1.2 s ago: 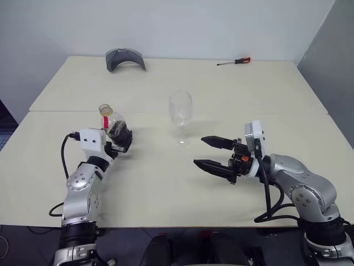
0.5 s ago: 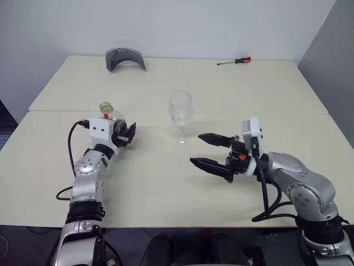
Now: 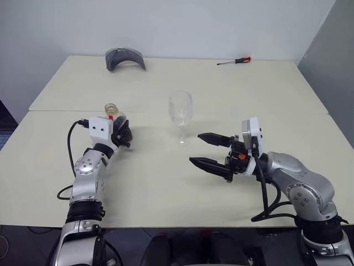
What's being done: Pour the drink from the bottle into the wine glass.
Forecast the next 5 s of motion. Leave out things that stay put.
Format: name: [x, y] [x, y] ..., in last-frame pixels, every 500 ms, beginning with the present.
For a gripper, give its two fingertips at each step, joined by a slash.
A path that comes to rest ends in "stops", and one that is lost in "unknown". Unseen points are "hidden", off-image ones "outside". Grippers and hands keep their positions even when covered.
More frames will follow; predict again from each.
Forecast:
clear plastic bottle with red label: [119, 125] [121, 124] [130, 99] [142, 78] [149, 74] [150, 76] [149, 71] [150, 71] [150, 70] stops
left gripper: [113, 117]/[128, 120] [114, 117]/[130, 120] [126, 91]/[140, 100] [140, 70]/[151, 86] [149, 65]/[155, 84] [154, 66]/[153, 85] [154, 62]/[152, 81] [158, 63]/[150, 80] [159, 63]/[150, 80] [160, 62]/[149, 78] [161, 62]/[150, 77]
right gripper: [197, 135]/[189, 158] [196, 120]/[187, 143] [205, 96]/[192, 118] [206, 90]/[192, 112] [206, 89]/[191, 110] [206, 90]/[192, 111] [204, 90]/[190, 111] stops

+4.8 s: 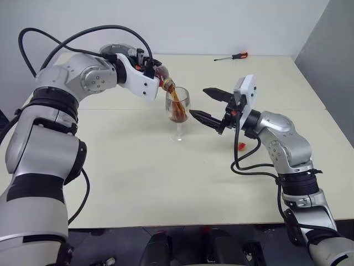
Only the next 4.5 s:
clear plastic bottle with red label: [149, 68] [150, 67] [150, 66] [151, 73] [152, 70] [143, 74] [105, 108] [110, 122] [109, 124] [109, 125]
left gripper: [161, 62]/[149, 78] [162, 62]/[150, 77] [162, 62]/[150, 76] [159, 65]/[151, 82] [153, 58]/[154, 79] [138, 66]/[155, 75] [98, 101]/[115, 101] [101, 114]/[118, 114] [97, 120]/[119, 122] [94, 126]/[120, 130]
right gripper: [202, 90]/[189, 111] [202, 88]/[189, 109] [202, 88]/[189, 109] [202, 88]/[189, 109] [202, 88]/[189, 109] [202, 105]/[193, 129] [202, 125]/[192, 147] [205, 122]/[192, 143] stops

